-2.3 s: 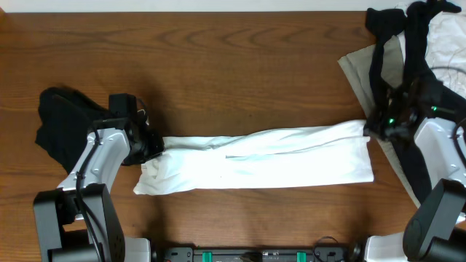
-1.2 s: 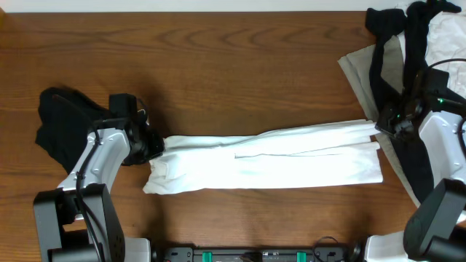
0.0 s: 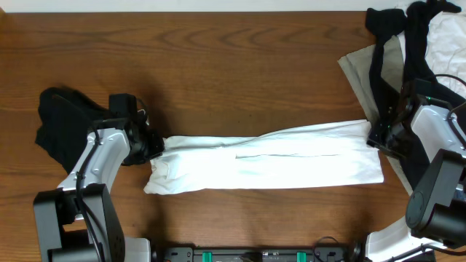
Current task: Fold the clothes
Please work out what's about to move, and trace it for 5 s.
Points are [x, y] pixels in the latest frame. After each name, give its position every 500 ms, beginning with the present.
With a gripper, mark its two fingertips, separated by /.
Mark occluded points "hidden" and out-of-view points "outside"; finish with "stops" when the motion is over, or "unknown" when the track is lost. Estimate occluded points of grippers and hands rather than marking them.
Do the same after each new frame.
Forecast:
white garment: [269, 159] [269, 159] [269, 159] [269, 159] [269, 159] [269, 159] [269, 159] [269, 160] [269, 160] [274, 159] [282, 157]
robot's left gripper: [153, 153]/[159, 150] [151, 153]/[161, 150] [147, 155]/[165, 148] [147, 155]/[165, 148] [147, 156]/[165, 149] [147, 156]/[165, 149] [147, 156]/[165, 149] [147, 156]/[165, 149] [147, 158]/[165, 151] [151, 145]/[168, 137] [151, 149]/[169, 142]
robot's right gripper: [369, 145]/[381, 152] [372, 146]/[385, 156] [367, 146]/[380, 157] [368, 143]/[379, 155] [368, 142]/[379, 155] [370, 140]/[381, 155] [369, 133]/[378, 149] [366, 134]/[374, 148] [365, 148]/[365, 148] [385, 134]/[385, 134] [374, 121]/[374, 121]

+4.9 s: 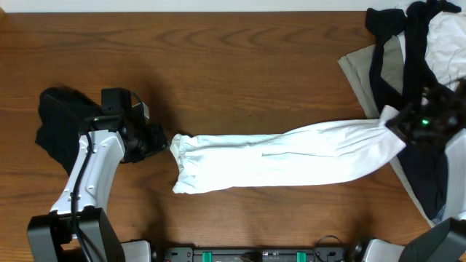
white garment: [285, 156] [269, 158] [255, 160] stops
robot's right gripper: [386, 123]/[386, 123] [329, 123]/[329, 123] [289, 132]/[289, 132] [270, 143]/[270, 143] [256, 151]/[264, 152] [280, 151]/[289, 152] [287, 151]/[300, 150] [292, 155]/[293, 155] [261, 176]/[272, 169] [271, 164]/[278, 160] [286, 157]/[291, 155]

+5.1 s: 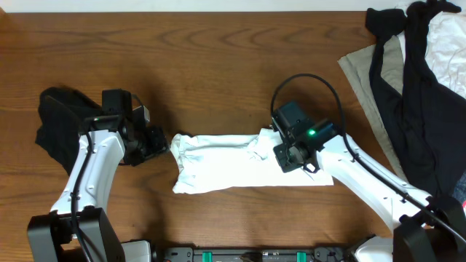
robot's right gripper: [287, 159]/[293, 156] [293, 158]/[298, 157] [274, 171]/[276, 170] [269, 176]/[272, 174] [263, 173]/[267, 170] [287, 141]/[293, 139] [278, 136]/[286, 134] [263, 132]/[277, 127] [264, 126]/[280, 120] [265, 142]/[280, 134] [252, 160]/[261, 156]

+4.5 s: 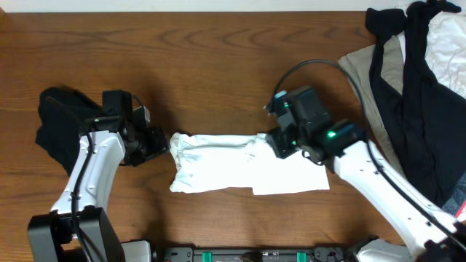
robot's right gripper: [265, 142]/[280, 134] [252, 160]/[261, 156] [253, 156]/[259, 152] [249, 156]/[254, 153] [247, 161]/[253, 158] [249, 164]/[253, 162] [249, 165]/[253, 162] [249, 165]/[254, 163] [250, 166]/[254, 164] [252, 165]/[253, 165] [250, 159]/[250, 159]

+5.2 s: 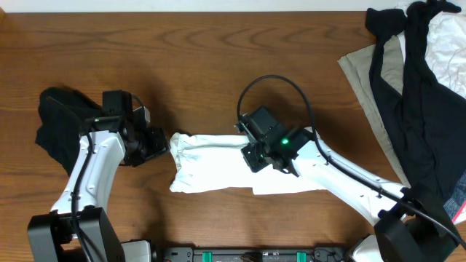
white garment: [250, 162] [250, 162] [250, 162] [250, 162] [249, 161] [249, 161] [249, 161] [249, 161] [249, 161] [243, 166] [219, 164]
robot's left gripper: [152, 153]/[170, 146] [152, 153]/[169, 146] [152, 153]/[169, 146] [152, 153]/[169, 146] [152, 153]/[170, 146] [152, 153]/[169, 146] [151, 156]/[170, 147] [158, 157]/[182, 147] [173, 169]/[194, 158] [196, 173]/[197, 172] [152, 167]/[153, 166]
robot's right gripper: [252, 153]/[252, 153] [249, 159]/[253, 157] [249, 164]/[251, 163] [250, 162]/[250, 162] [256, 145]/[256, 145] [258, 151]/[259, 150] [259, 145]/[266, 142] [276, 144]/[283, 141] [276, 144]/[283, 142] [277, 144]/[284, 142] [296, 142]/[303, 141]

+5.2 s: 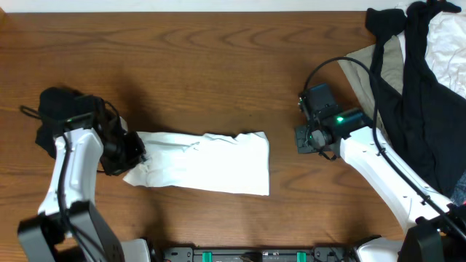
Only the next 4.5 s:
white garment: [204, 162] [215, 163] [226, 164] [237, 164] stops
robot's left gripper: [141, 160]/[142, 160] [147, 150]/[148, 149] [205, 147]/[206, 147] [224, 158]/[226, 158] [224, 158]/[226, 158] [229, 161]/[230, 161] [250, 166]/[253, 166] [252, 167]/[257, 168] [254, 156]/[266, 158] [252, 155]/[265, 158]
robot's right gripper: [305, 141]/[312, 141] [306, 142]/[313, 142] [307, 145]/[314, 145] [306, 153]/[313, 153] [285, 166]/[291, 166] [266, 167]/[272, 167] stops

